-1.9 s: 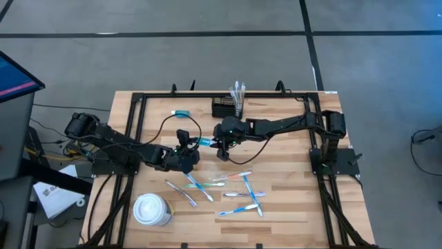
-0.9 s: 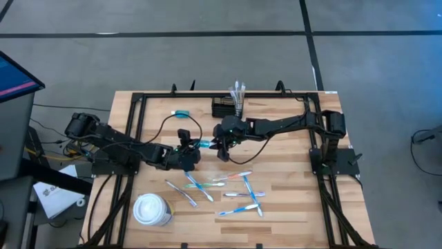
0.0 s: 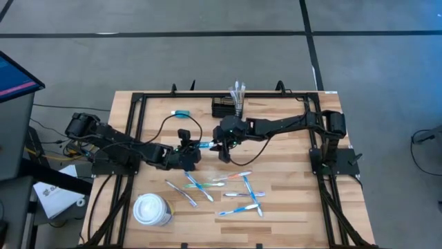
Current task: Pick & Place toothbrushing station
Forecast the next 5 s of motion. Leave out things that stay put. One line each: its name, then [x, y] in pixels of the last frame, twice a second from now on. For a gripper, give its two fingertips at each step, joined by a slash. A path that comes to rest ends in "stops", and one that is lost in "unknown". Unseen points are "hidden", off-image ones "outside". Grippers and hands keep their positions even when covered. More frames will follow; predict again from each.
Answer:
teal toothpaste tube: [204, 145] [204, 149] [203, 152] [203, 155] [204, 154] [205, 153] [210, 151] stops
robot's left gripper: [200, 140]/[200, 143] [202, 147]/[202, 150] [203, 153]/[203, 156] [202, 152]/[202, 156] [203, 152]/[203, 155] [206, 151]/[206, 154] [210, 149]/[210, 153] stops
robot's right gripper: [210, 150]/[210, 145] [215, 154]/[214, 149] [217, 154]/[216, 148] [216, 155]/[214, 149] [215, 157]/[212, 146] [211, 157]/[208, 145] stops

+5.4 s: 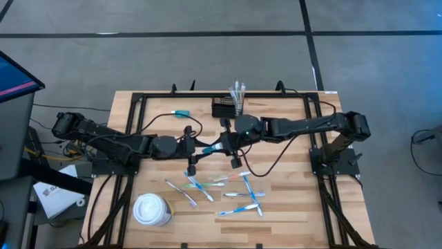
teal toothpaste tube: [212, 148] [218, 135] [222, 122] [223, 111] [224, 100] [224, 98] [224, 99] [225, 101] stops
robot's right gripper: [211, 151]/[210, 147] [218, 136]/[217, 133] [224, 119]/[224, 116] [224, 110]/[224, 107] [223, 103]/[224, 101] [225, 101]/[226, 98] [225, 102]/[226, 99] [227, 103]/[228, 101] [226, 105]/[227, 103] [224, 106]/[225, 104] [225, 110]/[226, 107]

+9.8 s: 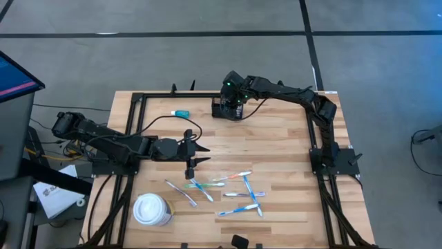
robot's left gripper: [210, 151]/[211, 157] [210, 151]/[211, 157] [210, 151]/[211, 157] [210, 151]/[211, 157] [210, 151]/[211, 157] [210, 151]/[211, 157] [210, 151]/[211, 157] [210, 151]/[211, 157] [210, 151]/[211, 157] [206, 142]/[207, 147] [197, 128]/[199, 133]
robot's right gripper: [225, 113]/[227, 110] [226, 113]/[228, 110] [225, 114]/[227, 111] [225, 114]/[226, 111] [225, 115]/[226, 111] [225, 115]/[226, 111] [225, 114]/[227, 109] [227, 113]/[229, 108] [237, 117]/[238, 112] [243, 135]/[243, 130] [246, 149]/[246, 144]

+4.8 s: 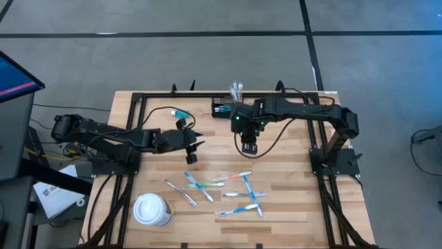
teal toothpaste tube: [181, 113] [181, 113] [181, 113] [181, 113] [181, 113] [181, 113] [181, 114] [183, 117] [188, 123] [194, 133] [196, 138]
robot's left gripper: [202, 134]/[204, 139] [193, 119]/[195, 124] [182, 113]/[185, 117] [180, 113]/[182, 118] [179, 113]/[180, 117] [178, 111]/[180, 116] [178, 111]/[180, 118] [181, 116]/[183, 121] [186, 125]/[187, 128] [193, 137]/[193, 141] [194, 138]/[194, 142]
robot's right gripper: [242, 142]/[243, 138] [251, 152]/[251, 148] [248, 162]/[248, 158] [244, 162]/[244, 158] stops

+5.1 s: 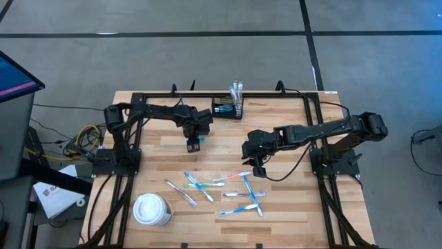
teal toothpaste tube: [196, 139] [193, 138] [191, 136] [190, 134] [191, 134] [193, 137] [195, 143] [198, 148] [200, 152] [200, 157] [200, 159]
robot's left gripper: [194, 138]/[195, 143] [188, 136]/[189, 142] [185, 130]/[186, 136] [180, 129]/[181, 135] [182, 132]/[182, 138] [185, 133]/[186, 136] [187, 139]/[187, 141] [190, 147]/[190, 150] [193, 151]/[192, 154] [192, 157]/[191, 160] [193, 160]/[192, 162]
robot's right gripper: [243, 164]/[242, 160] [242, 164]/[241, 160] [241, 164]/[240, 160] [240, 164]/[240, 160] [240, 164]/[239, 159] [240, 164]/[239, 159] [239, 164]/[238, 159] [228, 165]/[227, 161] [219, 159]/[218, 154] [214, 159]/[213, 154] [212, 163]/[211, 157]

